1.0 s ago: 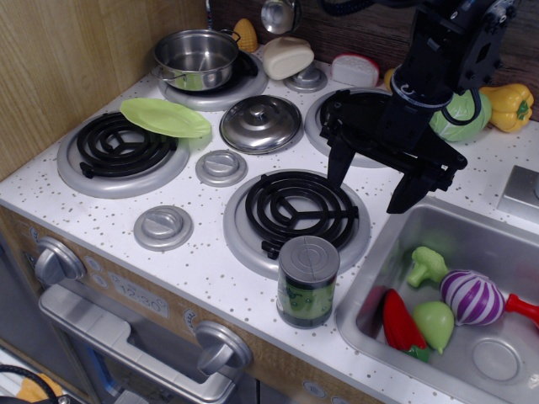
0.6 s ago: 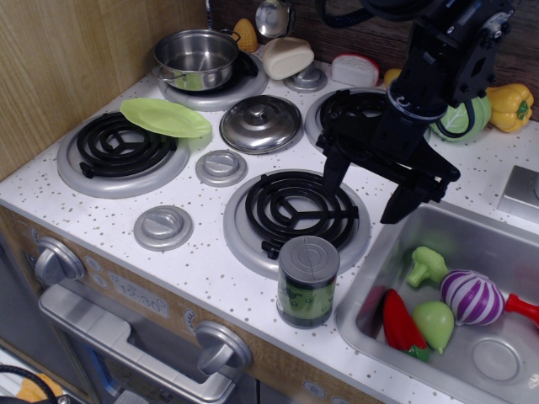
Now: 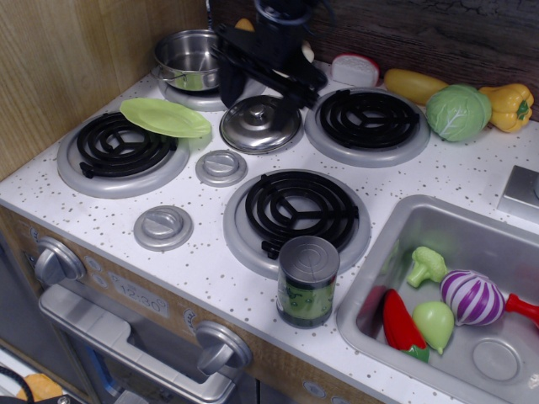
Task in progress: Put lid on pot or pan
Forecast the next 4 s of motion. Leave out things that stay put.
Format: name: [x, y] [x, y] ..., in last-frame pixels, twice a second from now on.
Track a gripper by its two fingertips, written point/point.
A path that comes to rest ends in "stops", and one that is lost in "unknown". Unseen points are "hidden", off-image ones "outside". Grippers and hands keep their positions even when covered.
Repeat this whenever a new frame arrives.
round steel lid: [260, 124] [260, 124] [260, 124] [262, 121] [261, 118] [247, 105] [227, 84] [206, 63] [188, 44]
black robot gripper: [229, 104]/[279, 126] [212, 100]/[255, 121] [212, 103]/[253, 123] [226, 108]/[261, 126] [239, 111]/[265, 124] [236, 100]/[251, 108] [216, 78]/[230, 86] [196, 56]/[208, 63] [175, 36]/[188, 43]

